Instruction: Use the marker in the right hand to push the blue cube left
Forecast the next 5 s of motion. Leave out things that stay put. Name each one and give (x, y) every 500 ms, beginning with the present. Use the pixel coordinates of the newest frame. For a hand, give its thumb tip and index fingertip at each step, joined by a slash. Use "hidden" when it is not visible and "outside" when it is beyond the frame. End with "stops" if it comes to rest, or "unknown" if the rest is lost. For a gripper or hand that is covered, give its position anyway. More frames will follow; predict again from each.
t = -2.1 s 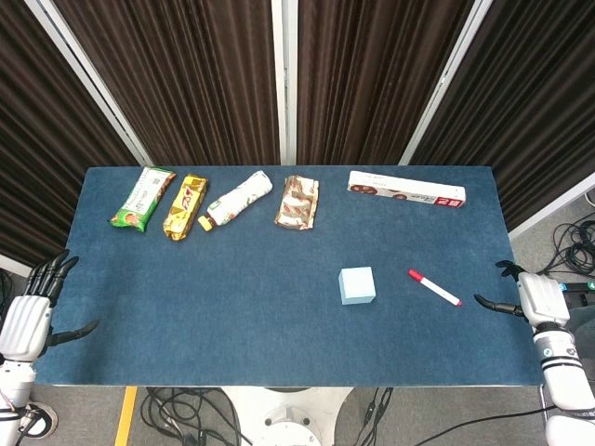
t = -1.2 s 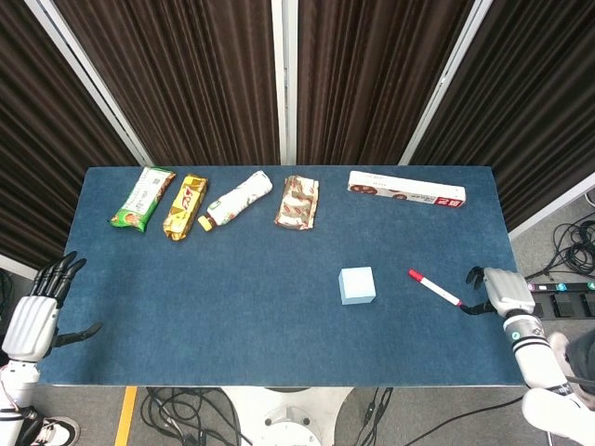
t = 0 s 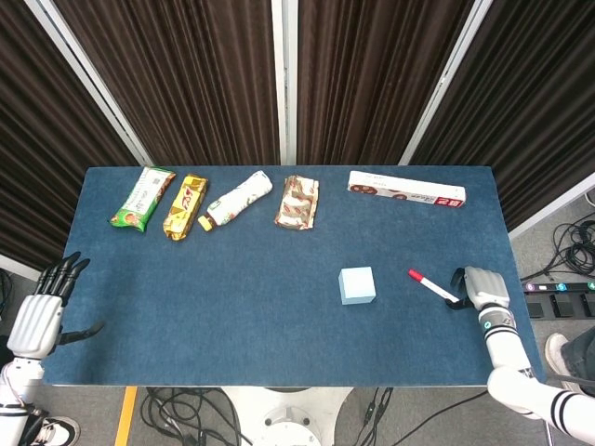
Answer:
white marker with red cap: (435, 287) (435, 287) (435, 287) (435, 288) (434, 288) (436, 287) (442, 280) (441, 279) (427, 287) (404, 287) (395, 284)
light blue cube: (357, 285) (357, 285) (357, 285) (357, 285) (357, 285) (357, 285) (357, 285) (357, 285) (357, 285) (351, 285) (342, 284)
left robot hand: (104, 323)/(90, 259) (106, 324)/(92, 260) (107, 326)/(94, 262) (109, 329)/(96, 264) (110, 331)/(96, 266) (112, 330)/(98, 266) (110, 329)/(97, 265) (108, 326)/(93, 262) (105, 324)/(89, 260) (102, 323)/(83, 258) (99, 323)/(78, 258)
right robot hand: (445, 300)/(452, 285) (443, 298)/(447, 287) (440, 298)/(444, 287) (439, 298)/(443, 288) (438, 298)/(441, 287) (440, 297)/(443, 286) (446, 290)/(448, 279) (448, 287)/(446, 276) (435, 293)/(430, 281) (411, 292)/(405, 281) (402, 289)/(395, 278)

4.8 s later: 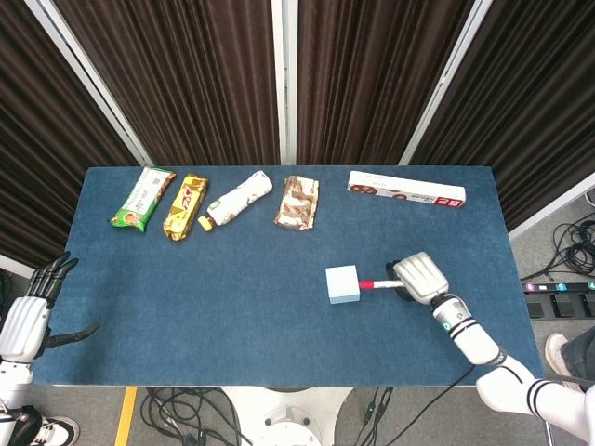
white marker with red cap: (390, 284) (401, 284) (377, 282) (375, 282) (360, 283) (357, 283) (337, 283) (327, 284) (323, 288) (294, 287) (308, 283)
light blue cube: (342, 284) (342, 284) (328, 284) (324, 284) (310, 285) (302, 286) (289, 288) (273, 290) (265, 291) (245, 294) (241, 295)
left robot hand: (99, 323)/(78, 258) (99, 322)/(78, 256) (96, 322)/(74, 256) (95, 322)/(73, 257) (95, 324)/(75, 257) (96, 324)/(76, 258) (92, 323)/(72, 257) (90, 322)/(68, 256) stops
right robot hand: (397, 289)/(390, 278) (409, 289)/(403, 278) (386, 287)/(379, 276) (384, 287)/(377, 276) (369, 288)/(361, 276) (364, 289)/(357, 277) (346, 289)/(338, 277) (335, 289)/(327, 278) (331, 293)/(322, 281) (302, 292)/(293, 280) (317, 288)/(308, 276)

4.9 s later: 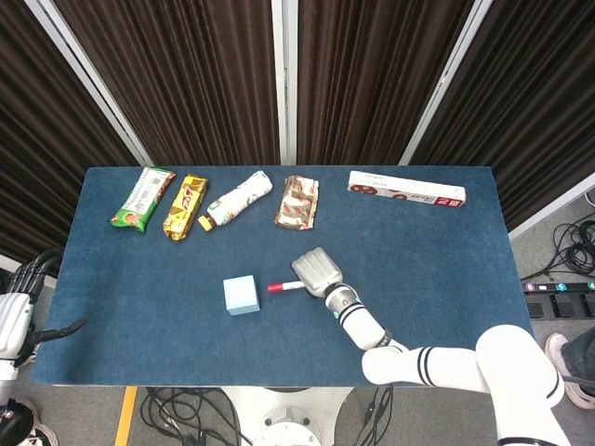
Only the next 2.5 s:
white marker with red cap: (298, 284) (349, 277) (370, 287) (377, 290) (375, 289) (371, 291)
right robot hand: (307, 289)/(297, 278) (356, 282)/(351, 270) (377, 293)/(374, 280) (384, 296)/(380, 283) (382, 295)/(378, 282) (376, 305)/(378, 282)

